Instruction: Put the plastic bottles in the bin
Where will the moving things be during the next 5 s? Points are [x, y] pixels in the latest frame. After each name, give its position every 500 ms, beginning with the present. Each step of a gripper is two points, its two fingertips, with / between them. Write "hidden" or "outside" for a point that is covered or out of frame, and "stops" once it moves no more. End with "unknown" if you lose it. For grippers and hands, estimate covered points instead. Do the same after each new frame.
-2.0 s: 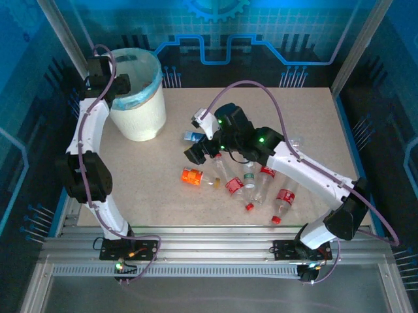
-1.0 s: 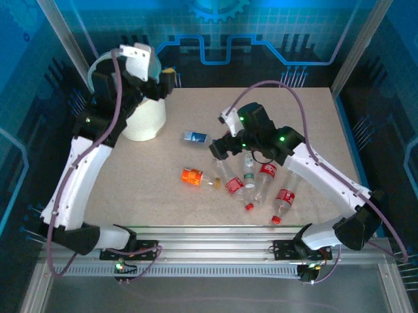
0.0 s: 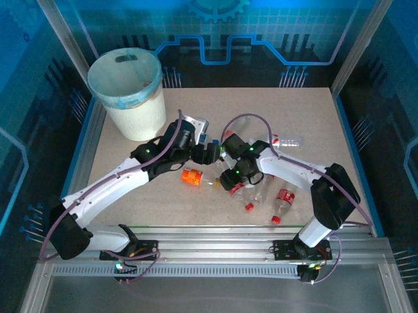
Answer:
red-label cola bottle A: [232, 181] [232, 181] [232, 181] [231, 180] [229, 171] [228, 159] [224, 154] [219, 149] [214, 148] [208, 151] [197, 152]
orange-label bottle: [199, 178] [199, 179] [200, 178] [204, 175] [207, 172] [207, 172] [205, 173] stops
robot's left gripper: [199, 143]/[218, 149] [187, 141]/[207, 148] [180, 142]/[201, 149] [178, 142]/[199, 149] [175, 134]/[196, 140] [184, 128]/[204, 133] [203, 129]/[221, 133] [206, 129]/[220, 131] [200, 128]/[212, 129] [191, 133]/[201, 132] [178, 137]/[188, 135]
robot's right gripper: [227, 185]/[240, 177] [224, 186]/[237, 177] [224, 186]/[237, 176] [224, 184]/[236, 175] [225, 174]/[235, 166] [226, 161]/[236, 154] [222, 150]/[231, 143] [217, 154]/[225, 146] [211, 153]/[219, 145] [204, 156]/[212, 148] [193, 159]/[201, 148]

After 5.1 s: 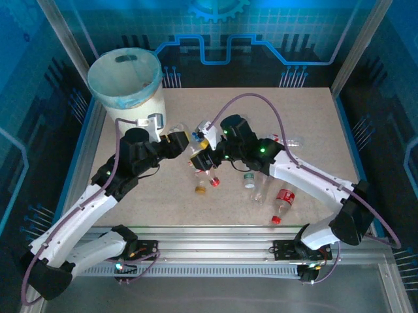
red-label cola bottle A: [195, 153] [178, 134] [141, 65] [117, 60] [132, 75] hidden hidden hidden hidden hidden hidden
robot's left gripper: [177, 136]/[186, 134] [159, 120]/[170, 117] [112, 44]/[128, 42] [96, 44]/[110, 42] [122, 68]/[134, 68] [127, 76]/[144, 76] [122, 62]/[139, 61] [126, 68]/[139, 64] [181, 96]/[195, 100] [233, 133]/[245, 143] [247, 144]/[259, 155]
robot's right gripper: [192, 158]/[200, 147] [193, 154]/[209, 138] [198, 140]/[216, 125] [198, 144]/[215, 129] [197, 146]/[215, 132] [196, 149]/[213, 135] [195, 151]/[212, 138] [197, 152]/[214, 139] [238, 143]/[259, 138] [283, 153]/[302, 163] [283, 181]/[301, 194]

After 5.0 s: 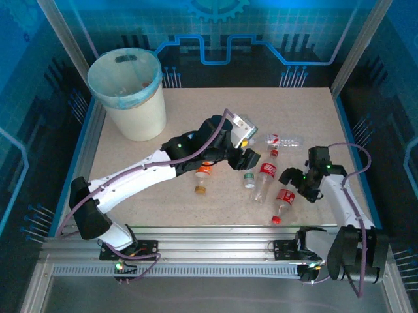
red-label cola bottle B: [287, 194] [287, 194] [288, 192] [298, 166] [267, 123] [218, 124] [200, 133] [185, 139] [157, 143] [141, 127] [130, 75]
robot's left gripper: [247, 144]/[259, 155] [247, 144]/[259, 156] [247, 144]/[259, 156] [243, 139]/[256, 150] [207, 116]/[222, 118] [173, 111]/[189, 114] [189, 119]/[200, 123] [182, 120]/[191, 122] [145, 126]/[156, 125] [126, 117]/[140, 115] [118, 53]/[135, 52]
robot's right gripper: [283, 182]/[301, 194] [280, 188]/[295, 199] [282, 188]/[293, 196] [293, 162]/[304, 170] [256, 123]/[268, 124] [213, 129]/[222, 124] [195, 145]/[201, 137] [183, 150]/[193, 136] [179, 148]/[194, 129] [165, 137]/[179, 118] [141, 88]/[161, 71]

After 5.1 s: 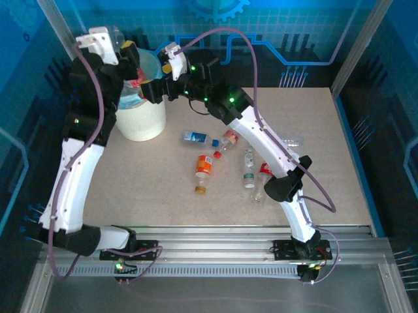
red-label cola bottle B: [127, 63] [107, 53] [116, 62] [124, 72] [129, 77] stops
red-label cola bottle C: [265, 178] [265, 178] [265, 178] [265, 178] [265, 178] [265, 178] [265, 178] [265, 178] [264, 173] [264, 164] [251, 149]
robot's left gripper: [111, 45]/[128, 43] [88, 37]/[102, 33] [102, 44]/[115, 43] [99, 50]/[121, 49] [103, 52]/[118, 49] [135, 30]/[152, 30] [207, 79]/[224, 87] [234, 111]/[248, 121] [234, 114]/[248, 123] [235, 107]/[250, 116] [234, 105]/[248, 110]
robot's right gripper: [142, 85]/[163, 70] [148, 80]/[169, 71] [138, 92]/[158, 82] [138, 94]/[158, 83] [139, 97]/[159, 85] [190, 97]/[212, 92] [262, 133]/[284, 137] [262, 177]/[281, 183] [259, 179]/[273, 184] [265, 175]/[278, 178] [241, 151]/[251, 147]

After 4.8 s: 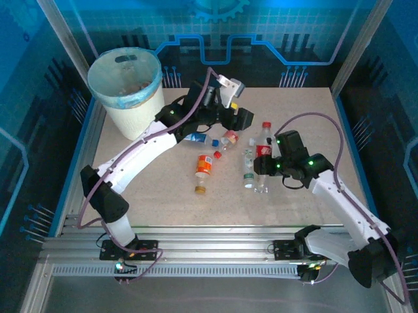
red-label cola bottle C: [263, 159] [232, 134] [214, 145] [194, 151] [165, 132] [149, 91] [144, 66] [135, 68] [130, 72] [130, 78] [130, 84]
robot's left gripper: [236, 107]/[252, 116] [224, 108]/[235, 112] [210, 115]/[218, 118] [184, 120]/[190, 122] [152, 110]/[160, 111] [132, 65]/[142, 65] [122, 33]/[132, 33] [99, 22]/[108, 21] [125, 51]/[132, 50] [135, 71]/[141, 70] [130, 65]/[142, 63]
robot's right gripper: [257, 165]/[269, 165] [227, 144]/[236, 138] [212, 157]/[219, 148] [192, 165]/[201, 150] [156, 140]/[171, 118] [140, 96]/[160, 76] [155, 75]/[175, 62] [148, 90]/[163, 73] [148, 97]/[163, 81] [147, 103]/[161, 86] [146, 106]/[161, 89]

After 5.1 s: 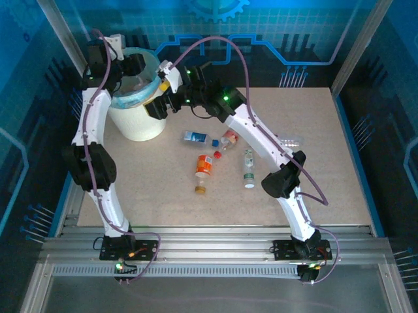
red-label cola bottle C: [130, 85] [130, 88] [130, 91] hidden hidden hidden [132, 95] stops
clear white-cap bottle with red-and-white label: [278, 142] [278, 142] [278, 142] [278, 142] [278, 142] [278, 143] [278, 144] [278, 146] [278, 149] [279, 155] [280, 162]
robot's left gripper: [128, 61]/[141, 59] [120, 53]/[125, 51] [118, 72]/[120, 72] [125, 83]/[127, 81] [108, 67]/[120, 64] [164, 115]/[176, 120] [216, 141]/[225, 150] [215, 140]/[226, 151] [211, 140]/[223, 153] stops
robot's right gripper: [145, 107]/[160, 90] [146, 111]/[160, 93] [147, 115]/[161, 98] [147, 119]/[161, 102] [173, 116]/[192, 102] [250, 121]/[273, 122] [275, 131]/[297, 126] [267, 138]/[285, 132] [268, 142]/[286, 138] [268, 146]/[288, 149] [268, 159]/[288, 163]

